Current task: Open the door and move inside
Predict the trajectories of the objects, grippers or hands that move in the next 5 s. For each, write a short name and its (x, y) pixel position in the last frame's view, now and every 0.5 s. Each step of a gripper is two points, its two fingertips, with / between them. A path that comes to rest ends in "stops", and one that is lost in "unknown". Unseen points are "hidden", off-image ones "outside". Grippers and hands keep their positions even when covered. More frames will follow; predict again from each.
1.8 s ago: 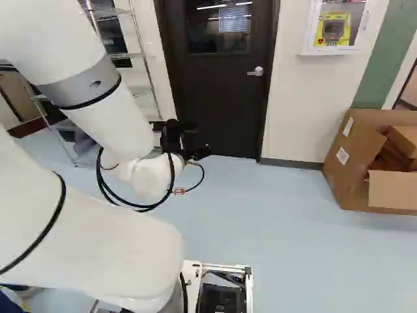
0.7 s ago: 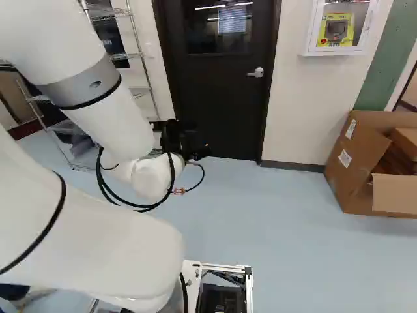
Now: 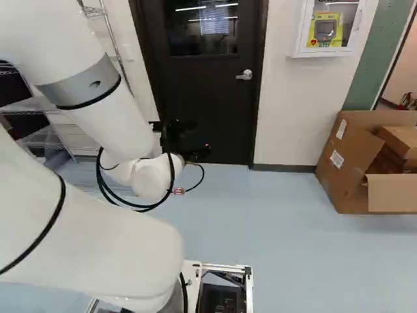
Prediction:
dark door with window and silver lever handle: (203, 79) (188, 82) (187, 85) (174, 89) (159, 94) (148, 99) (145, 102) stops
black robot gripper: (182, 143)/(209, 147) (182, 143)/(209, 147) (182, 143)/(209, 147) (182, 143)/(209, 147) (182, 143)/(209, 147) (182, 143)/(209, 147) (182, 143)/(209, 147) (183, 142)/(209, 145) (184, 137)/(210, 140) (187, 128)/(211, 131) (189, 117)/(212, 119)

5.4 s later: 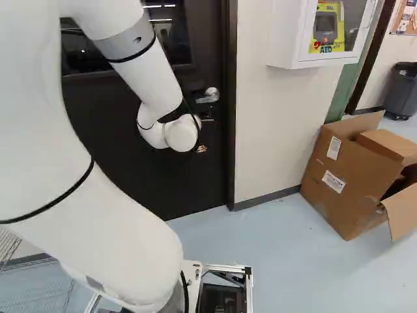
black robot gripper: (192, 108)/(213, 110) (194, 99)/(213, 97) (195, 95)/(210, 89) (197, 91)/(208, 83) (197, 91)/(207, 82) (197, 95)/(208, 88) (197, 100)/(209, 94) (198, 104)/(211, 99) (199, 107)/(213, 103) stops

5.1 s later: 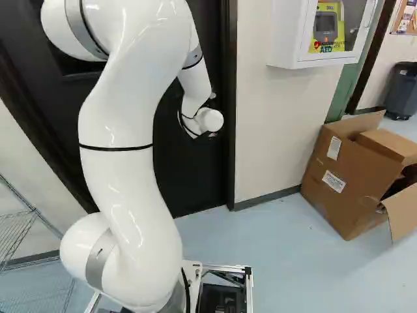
dark door with window and silver lever handle: (145, 103) (144, 102) (143, 100) (141, 99) (140, 98) (140, 98) (139, 98) (138, 98) (136, 97) (134, 96) (132, 96)
black robot gripper: (201, 107)/(216, 104) (201, 105)/(214, 102) (199, 104)/(212, 101) (198, 103)/(211, 101) (197, 102)/(209, 100) (194, 102)/(206, 101) (189, 102)/(202, 101) (184, 102)/(197, 102) (180, 102)/(194, 102) (178, 102)/(192, 102) (176, 102)/(190, 103)

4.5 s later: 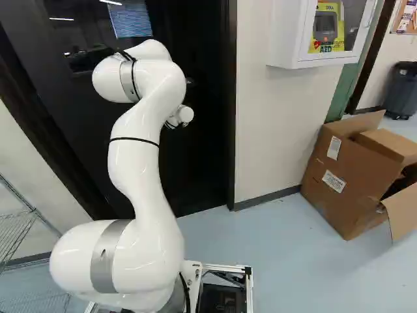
black robot gripper: (178, 102)/(192, 102) (176, 102)/(190, 103) (175, 103)/(190, 104) (175, 104)/(190, 105) (174, 105)/(190, 106) (173, 108)/(191, 109) (172, 111)/(191, 112) (172, 115)/(192, 116) (173, 118)/(194, 120) (176, 119)/(198, 121) (176, 119)/(198, 121)

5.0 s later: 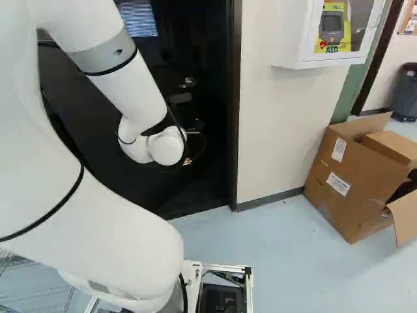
dark door with window and silver lever handle: (135, 96) (134, 100) (134, 104) (131, 109) (118, 117) (118, 121) stops
black robot gripper: (176, 119)/(198, 121) (176, 119)/(198, 121) (176, 119)/(198, 121) (176, 119)/(198, 121) (176, 119)/(198, 121) (176, 119)/(198, 121) (176, 119)/(198, 121) (176, 118)/(198, 120) (175, 116)/(197, 118) (172, 115)/(193, 117) (167, 113)/(187, 115)

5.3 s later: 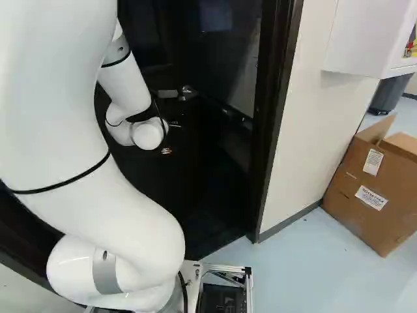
dark door with window and silver lever handle: (117, 123) (112, 123) (107, 123) (100, 124) (93, 125) (86, 126) (81, 127) (76, 128) (72, 129) (69, 130) (68, 130)
black robot gripper: (164, 113)/(184, 115) (155, 113)/(175, 115) (147, 113)/(167, 114) (134, 114)/(152, 114) (121, 117)/(139, 115) (111, 119)/(128, 116) (103, 120)/(120, 117) (96, 120)/(112, 117) (90, 121)/(106, 118) (89, 121)/(105, 118) (95, 120)/(111, 117)

